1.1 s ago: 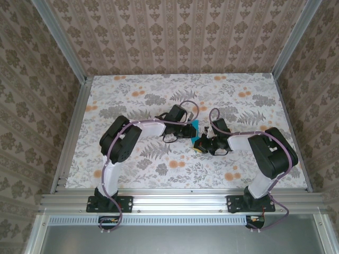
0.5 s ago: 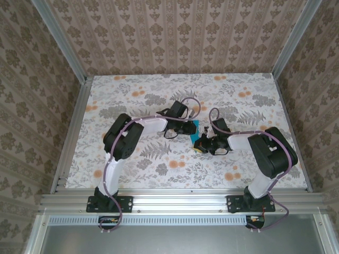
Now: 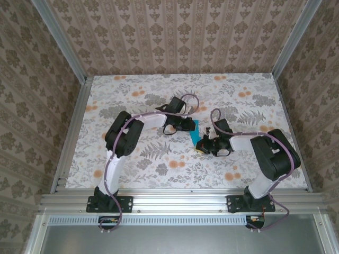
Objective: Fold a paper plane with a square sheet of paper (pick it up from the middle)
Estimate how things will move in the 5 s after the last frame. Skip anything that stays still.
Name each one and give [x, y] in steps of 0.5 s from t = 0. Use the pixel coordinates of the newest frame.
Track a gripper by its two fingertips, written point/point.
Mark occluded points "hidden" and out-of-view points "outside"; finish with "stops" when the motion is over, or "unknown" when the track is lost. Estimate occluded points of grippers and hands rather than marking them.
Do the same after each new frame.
teal folded paper plane: [195, 133] [195, 133] [196, 135] [196, 137] [195, 138] [194, 140] [194, 140] [194, 140] [193, 140] [192, 140] [190, 140]
robot's left gripper: [192, 129]/[194, 129] [189, 123]/[191, 122] [172, 108]/[175, 108] [169, 108]/[178, 108] [186, 132]/[195, 133] [185, 137]/[188, 137] [182, 138]/[185, 138] stops
robot's right gripper: [196, 150]/[196, 150] [196, 151]/[197, 151] [198, 154]/[200, 155] [204, 123]/[213, 127] [213, 123]/[223, 129] [210, 127]/[217, 131] [194, 136]/[200, 137] [193, 140]/[205, 142] [191, 141]/[200, 143] [189, 142]/[196, 144] [189, 146]/[195, 146]

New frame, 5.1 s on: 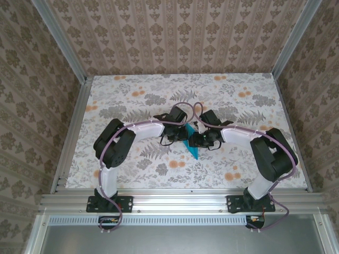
teal folded paper plane: [190, 140] [190, 140] [188, 139] [185, 133] [181, 125] [176, 117] stops
robot's left gripper: [182, 138]/[185, 138] [182, 136]/[186, 135] [168, 130]/[173, 128] [153, 131]/[159, 129] [143, 135]/[149, 132] [136, 141]/[143, 137] [135, 142]/[142, 138] [132, 140]/[140, 136] [112, 129]/[127, 122] [92, 133]/[111, 125] [94, 130]/[113, 126]
robot's right gripper: [189, 145]/[194, 145] [191, 145]/[194, 145] [190, 144]/[194, 144] [190, 146]/[192, 146] [183, 128]/[183, 128] [177, 122]/[178, 122] [176, 123]/[180, 123] [174, 120]/[183, 120] [198, 98]/[217, 101] [249, 115]/[268, 125] [240, 116]/[258, 122]

